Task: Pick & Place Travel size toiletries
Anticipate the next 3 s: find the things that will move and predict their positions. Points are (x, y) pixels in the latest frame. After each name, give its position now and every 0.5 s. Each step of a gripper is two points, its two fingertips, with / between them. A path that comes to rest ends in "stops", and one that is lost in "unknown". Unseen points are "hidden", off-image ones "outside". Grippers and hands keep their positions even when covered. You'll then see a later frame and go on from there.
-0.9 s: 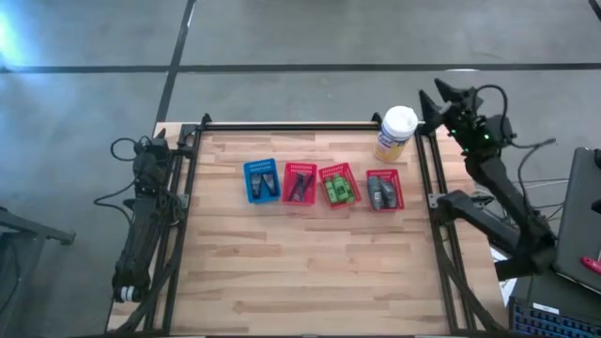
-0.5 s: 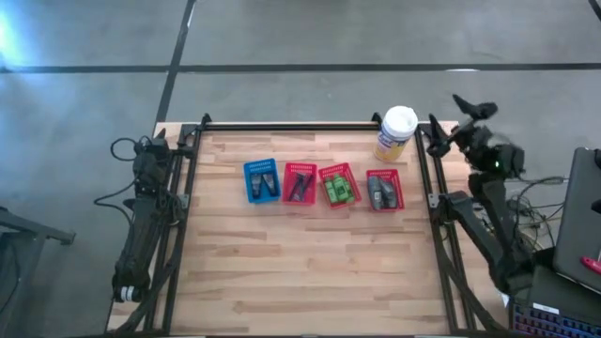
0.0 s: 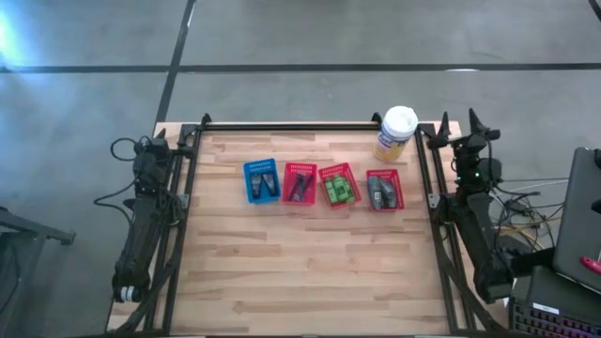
robot's right gripper: (445, 111)/(468, 108) (432, 123)/(452, 121) (430, 125)/(448, 123) stops

